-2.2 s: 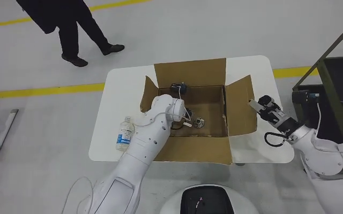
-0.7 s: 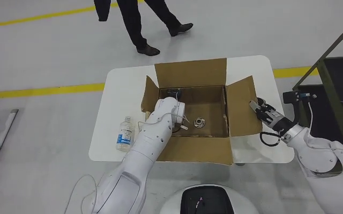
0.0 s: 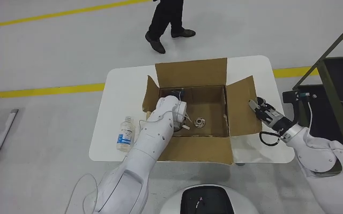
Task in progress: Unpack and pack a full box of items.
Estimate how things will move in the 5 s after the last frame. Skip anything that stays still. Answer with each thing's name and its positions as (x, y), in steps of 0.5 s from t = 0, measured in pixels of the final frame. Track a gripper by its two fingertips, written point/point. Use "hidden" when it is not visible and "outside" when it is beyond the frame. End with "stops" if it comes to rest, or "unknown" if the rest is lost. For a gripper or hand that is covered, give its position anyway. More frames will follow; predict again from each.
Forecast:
small white spray bottle: hidden (187, 106) (170, 91) (161, 87) (143, 78) (120, 105) (130, 118) (139, 132) (146, 150) (148, 149) (149, 149)
robot's left gripper: (173, 117)/(180, 118) (183, 106)/(191, 108) (168, 91)/(178, 93) (156, 88)/(166, 89) (138, 80)/(149, 82) (114, 106)/(124, 108) (125, 120)/(134, 121) (135, 134)/(143, 136) (145, 143)/(153, 145) (147, 147)/(154, 148) (139, 144)/(160, 149)
robot's right gripper: (249, 101)/(250, 101) (252, 97)/(270, 91) (248, 99)/(268, 88) (240, 103)/(259, 90) (239, 105)/(258, 92) (238, 105)/(256, 92) (239, 105)/(257, 92) (239, 107)/(257, 93) (239, 107)/(257, 93) (244, 107)/(261, 94) (243, 107)/(261, 94)

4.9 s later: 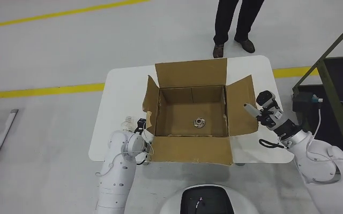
robot's left gripper: (142, 146)/(159, 150) (126, 139)/(154, 144) stops
robot's right gripper: (244, 107)/(261, 94) (225, 111)/(245, 91) (198, 113)/(222, 94) (196, 114)/(220, 91) (191, 118)/(215, 98) (190, 122)/(213, 100) (188, 123)/(211, 104) (188, 123)/(211, 104) (186, 126)/(207, 106) (184, 132)/(204, 112) (185, 129)/(201, 115)

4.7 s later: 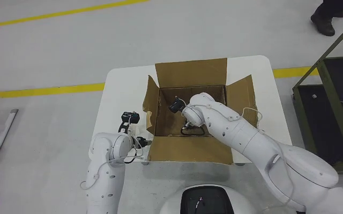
round metal flange: hidden hidden hidden hidden hidden hidden (188, 103) (190, 102) (219, 72) (235, 87) (252, 102)
robot's right gripper: (184, 131)/(202, 114) (185, 129)/(203, 113) (191, 126)/(202, 117) (194, 125)/(202, 118) (195, 121)/(198, 119) (183, 109)/(185, 108) (187, 102)/(190, 101) (187, 101)/(189, 100) (223, 69)/(224, 68) (235, 69)/(235, 69) (284, 68)/(286, 68)

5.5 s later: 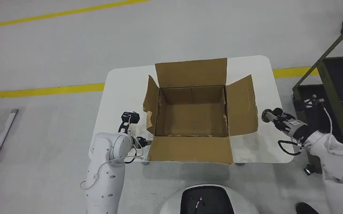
round metal flange: (267, 116) (262, 124) (258, 133) (256, 138) stops
robot's left gripper: (124, 138)/(152, 143) (124, 138)/(152, 143) (124, 138)/(152, 143) (124, 138)/(152, 143) (124, 138)/(152, 143) (124, 138)/(152, 143) (124, 138)/(152, 143) (124, 138)/(152, 143) (117, 133)/(147, 139) (98, 127)/(130, 136) (98, 128)/(130, 137)
robot's right gripper: (268, 113)/(271, 113) (260, 127)/(263, 126) (259, 130)/(262, 128) (254, 136)/(258, 135) (251, 139)/(259, 135) (247, 130)/(275, 120) (261, 110)/(285, 102) (282, 91)/(283, 91) stops

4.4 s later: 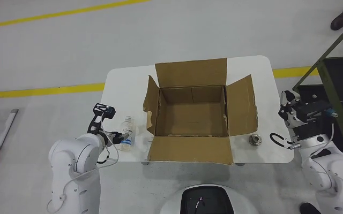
clear bottle with blue and white label: (126, 134) (126, 134) (126, 134) (126, 134) (126, 134) (126, 134) (124, 134) (114, 118) (106, 103) (121, 91) (160, 90)
robot's left gripper: (98, 127)/(130, 136) (98, 127)/(130, 136) (100, 129)/(129, 137) (103, 129)/(131, 134) (105, 128)/(131, 133) (110, 132)/(135, 137) (119, 135)/(130, 137) (109, 119)/(122, 120) (101, 105)/(114, 106) (115, 83)/(128, 87) (163, 94)/(173, 102)

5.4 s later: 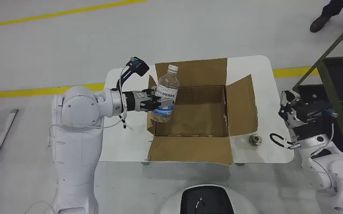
clear bottle with blue and white label: (166, 95) (175, 100) (183, 105) (186, 109) (184, 113) (181, 117) (181, 119) stops
robot's left gripper: (164, 95)/(173, 102) (192, 100)/(203, 109) (180, 108)/(192, 113) (180, 108)/(192, 113) (178, 113)/(191, 115) (172, 120)/(185, 122) (166, 119)/(194, 122) (172, 98)/(200, 103) (140, 81)/(173, 86) (102, 106)/(134, 103) (134, 123)/(161, 129)

